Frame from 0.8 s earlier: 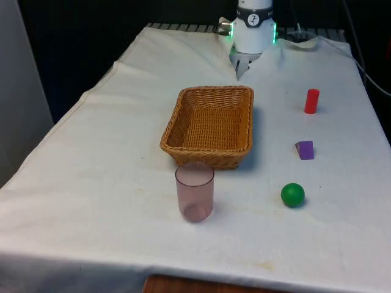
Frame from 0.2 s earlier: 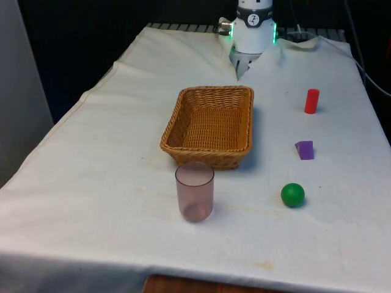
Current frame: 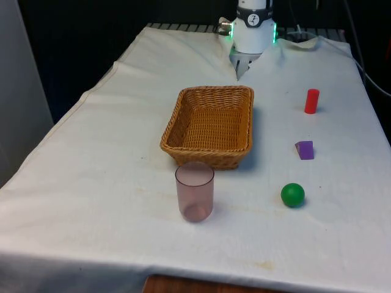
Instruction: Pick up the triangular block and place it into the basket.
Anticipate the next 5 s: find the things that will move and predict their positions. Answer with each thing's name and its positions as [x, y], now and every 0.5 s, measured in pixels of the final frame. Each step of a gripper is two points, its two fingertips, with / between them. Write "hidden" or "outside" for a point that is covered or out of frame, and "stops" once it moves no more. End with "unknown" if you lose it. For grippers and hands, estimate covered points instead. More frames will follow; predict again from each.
black two-finger gripper: [268, 9]/[318, 9] [285, 28]/[337, 29] [306, 44]/[355, 46] [308, 66]/[357, 68] [309, 87]/[357, 90] [297, 103]/[343, 105] [291, 116]/[336, 119] [291, 127]/[335, 129] [290, 134]/[334, 137] [288, 139]/[331, 142] [287, 142]/[324, 145]

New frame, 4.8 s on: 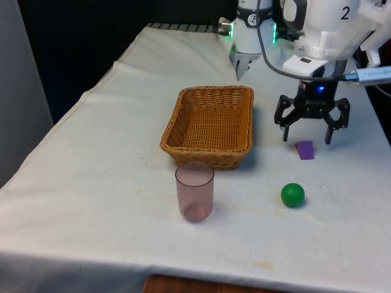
purple triangular block: [304, 150] [303, 150] [302, 146] [305, 125] [301, 105] [278, 99] [254, 93] [236, 98] [223, 110] [210, 123] [195, 130]
black two-finger gripper: [285, 141]/[327, 144] [289, 144]/[318, 146] [293, 143]/[311, 144] [296, 123]/[314, 124] [292, 103]/[311, 104] [268, 97]/[287, 99] [245, 91]/[263, 93] [228, 96]/[245, 98] [215, 108]/[233, 111] [202, 120]/[221, 123] [192, 117]/[228, 123]

